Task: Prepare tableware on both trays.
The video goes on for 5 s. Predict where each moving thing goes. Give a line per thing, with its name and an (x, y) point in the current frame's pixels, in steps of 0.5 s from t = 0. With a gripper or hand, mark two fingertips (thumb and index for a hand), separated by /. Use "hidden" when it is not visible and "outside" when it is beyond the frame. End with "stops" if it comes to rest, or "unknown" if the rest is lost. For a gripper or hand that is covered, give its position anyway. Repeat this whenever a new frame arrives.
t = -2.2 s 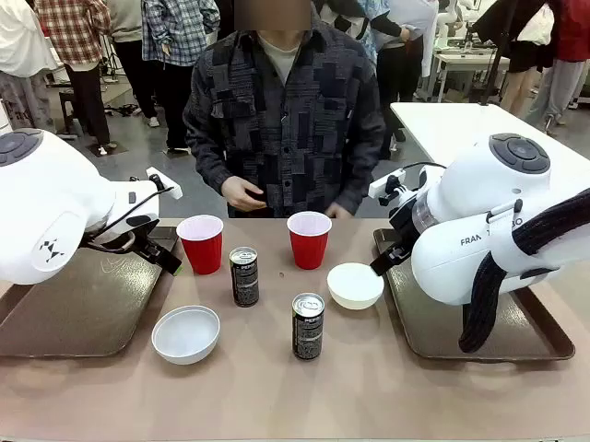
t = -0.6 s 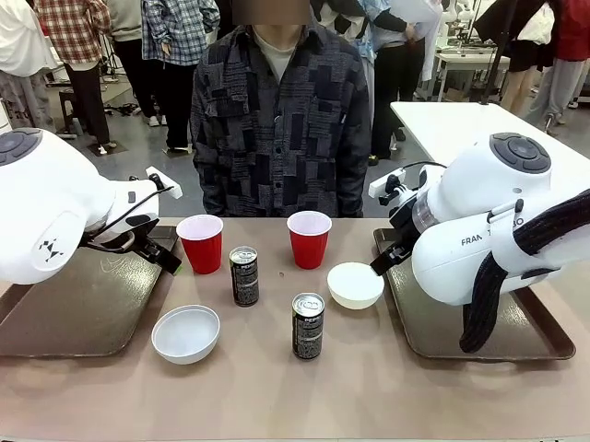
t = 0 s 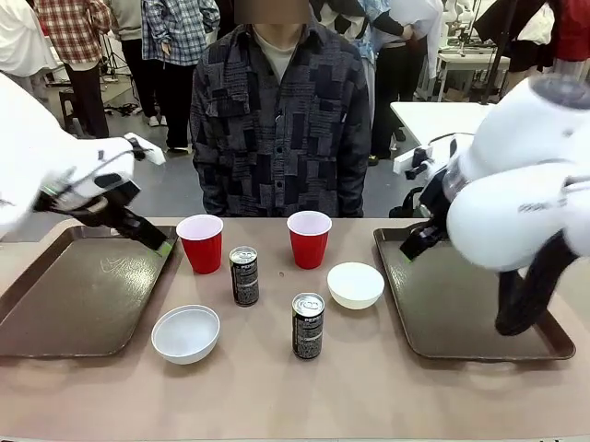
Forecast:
hand on the left: outside outside outside outside outside outside outside outside outside (236, 203)/(227, 213) (272, 245)/(226, 250)
robot's left gripper: (167, 252)/(136, 234) (114, 280)/(84, 261) (117, 270)/(87, 256) (37, 233)/(24, 249) outside outside outside outside stops
robot's right gripper: (438, 235)/(405, 257) (501, 265)/(461, 284) (515, 264)/(473, 280) outside/(585, 246) outside outside outside outside outside outside outside

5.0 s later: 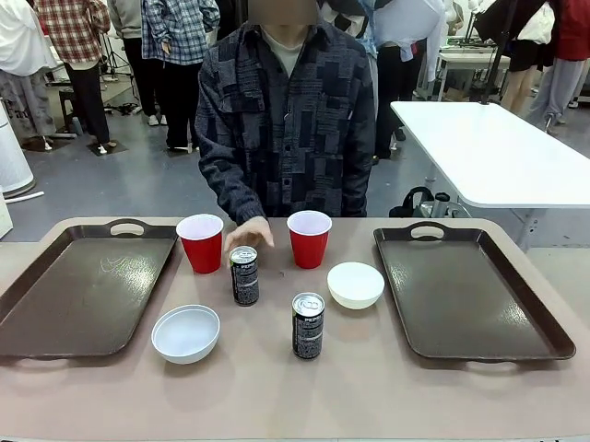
black Pepsi can: (244, 276) (246, 262) (257, 193) (235, 182) (213, 170) (176, 173) (77, 230) (75, 237) stops
hand on the left: (272, 245)/(226, 250) (262, 255)/(232, 262) (261, 172)/(243, 206) (241, 158)/(227, 190) (221, 144)/(210, 174) (185, 147)/(173, 171) (86, 219)/(54, 221) (90, 218)/(67, 211) outside outside outside
robot's right gripper: outside outside (529, 226)/(475, 216) (489, 229)/(438, 222) (472, 242)/(423, 237) (419, 259)/(374, 259) (402, 268)/(360, 268) (396, 268)/(356, 268) (389, 284)/(355, 285) (379, 282)/(363, 283) (375, 279)/(374, 279)

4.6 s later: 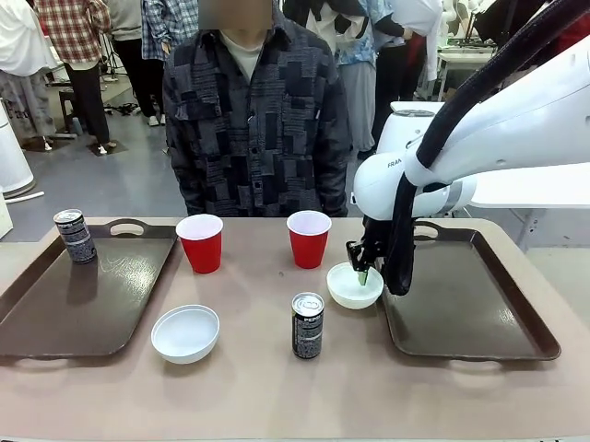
red plastic cup: (309, 239) (309, 239) (309, 239) (309, 239) (309, 239) (309, 239) (308, 239) (296, 211) (283, 120) (283, 98) (332, 171)
white bowl: (356, 285) (352, 281) (356, 279) (399, 265) (446, 256) (466, 257) (456, 277) (448, 294) (447, 299) stops
hand on the right: outside outside outside outside outside (320, 206)/(334, 226) (306, 223)/(329, 242) (301, 202)/(298, 226) (306, 120)/(272, 142) (304, 101)/(279, 114) (349, 161)/(346, 178)
robot's right gripper: (377, 282)/(366, 283) (374, 278)/(372, 278) (376, 278)/(375, 278) (417, 263)/(415, 263) (492, 260)/(490, 260) (489, 261)/(488, 260) (477, 277)/(476, 277) (472, 300)/(470, 300) (484, 296)/(456, 296) (492, 284)/(464, 284) (537, 247)/(491, 245)

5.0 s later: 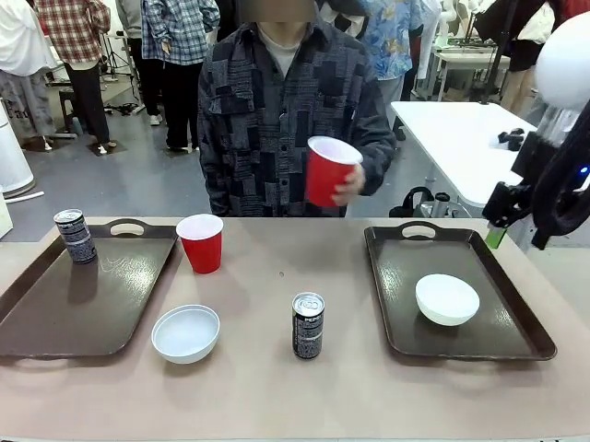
red plastic cup: (332, 171) (448, 238) (460, 249) stops
hand on the left: outside outside outside outside outside outside outside (222, 204)/(218, 211) (209, 210)/(189, 219) (220, 236)/(183, 245) (220, 237)/(183, 246)
hand on the right: (349, 161)/(346, 178) (420, 238)/(469, 239) (430, 255)/(479, 249) (426, 212)/(433, 207) outside outside outside outside outside outside outside
robot's left gripper: outside outside outside outside outside (25, 193)/outside (103, 216)/(66, 199) (117, 217)/(77, 202) (131, 240)/(83, 228) (169, 302)/(114, 299) (190, 313)/(139, 312)
robot's right gripper: (537, 247)/(491, 245) (548, 243)/(500, 240) (546, 244)/(499, 241) (545, 245)/(499, 242) outside/(561, 205) outside outside stops

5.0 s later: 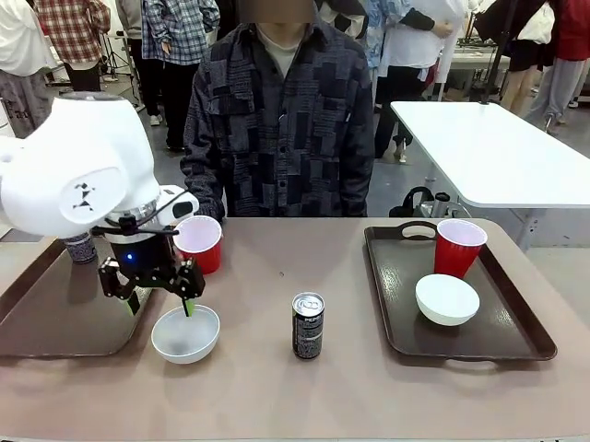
red plastic cup: (199, 244) (231, 192) (274, 96) (267, 118) (236, 164) (152, 215) (102, 245) stops
white bowl: (185, 334) (185, 334) (185, 334) (187, 334) (193, 334) (197, 331) (186, 306) (131, 272) (68, 275) (56, 281) (67, 300)
hand on the left: (220, 237)/(183, 246) (249, 180)/(235, 218) (247, 98)/(297, 110) (244, 122)/(281, 138) (211, 164)/(232, 184) (154, 208)/(142, 220) (126, 229)/(99, 231) (156, 219)/(137, 216) (187, 215)/(169, 215) outside outside
robot's left gripper: (190, 313)/(139, 312) (200, 333)/(151, 330) (196, 341)/(146, 338) (178, 349)/(158, 348) (174, 341)/(169, 341) (173, 339)/(171, 338) (168, 310)/(165, 310) (106, 270)/(104, 270) (25, 278)/(23, 278) (24, 278)/(22, 279) (40, 310)/(38, 310)

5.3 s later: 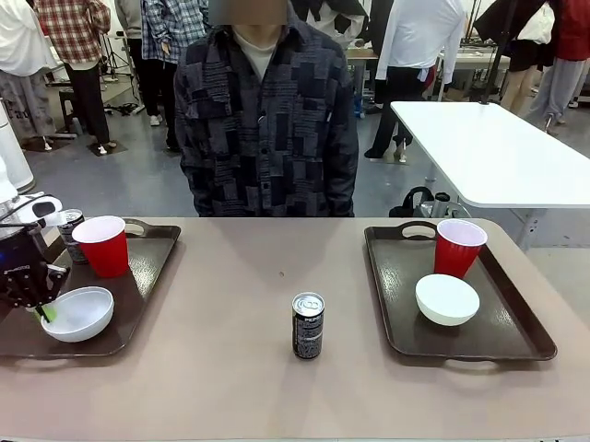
black Pepsi can: (308, 326) (308, 326) (308, 326) (308, 326) (305, 313) (289, 230) (285, 127) (352, 188) (402, 243) (410, 253) (410, 253)
hand on the right: outside outside outside (307, 262)/(324, 274) (289, 302)/(319, 327) (285, 215)/(292, 244) (295, 119)/(268, 134) (340, 177)/(351, 192) (386, 240)/(410, 243) (390, 244)/(423, 238) outside
robot's left gripper: (50, 321)/(48, 321) (57, 316)/(36, 320) (20, 282)/outside outside outside outside outside outside outside outside outside

